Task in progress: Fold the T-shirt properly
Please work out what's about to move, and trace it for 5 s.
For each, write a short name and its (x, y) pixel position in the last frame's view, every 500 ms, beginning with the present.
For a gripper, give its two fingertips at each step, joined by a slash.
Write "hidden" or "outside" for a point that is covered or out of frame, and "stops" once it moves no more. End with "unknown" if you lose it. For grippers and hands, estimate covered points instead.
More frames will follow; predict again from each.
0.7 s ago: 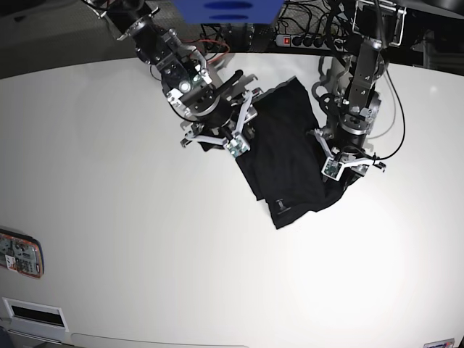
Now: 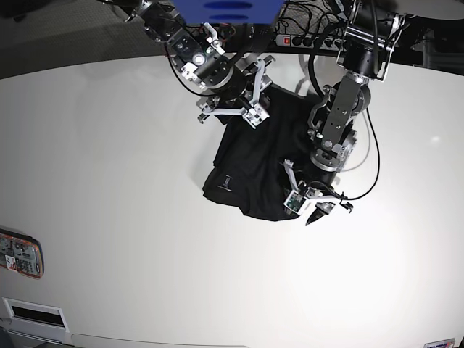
black T-shirt: (270, 154) (267, 157) (265, 160) stops
robot's left gripper: (307, 229)/(291, 218) (358, 189)/(338, 182) (371, 148)/(348, 140) (350, 99)/(330, 90) (352, 46)/(335, 34) (340, 21)/(327, 9) (340, 28)/(331, 16) (337, 37)/(328, 26) (341, 35)/(333, 23) (340, 32)/(331, 21) (340, 45)/(331, 34)
robot's right gripper: (253, 105)/(235, 117) (198, 146)/(176, 154) (184, 169)/(160, 180) (139, 124)/(114, 133) (106, 66)/(84, 74) (109, 20)/(90, 27) (131, 7)/(114, 10) outside outside outside/(149, 1) (165, 1)/(149, 4)

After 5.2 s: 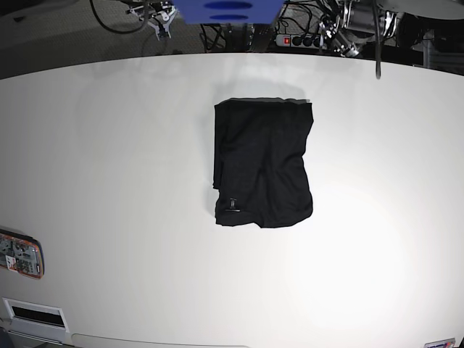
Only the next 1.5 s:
robot's left gripper: (340, 64)/(331, 53) (339, 41)/(330, 30) stops
robot's right gripper: (165, 2)/(149, 5) (165, 1)/(149, 4) outside outside

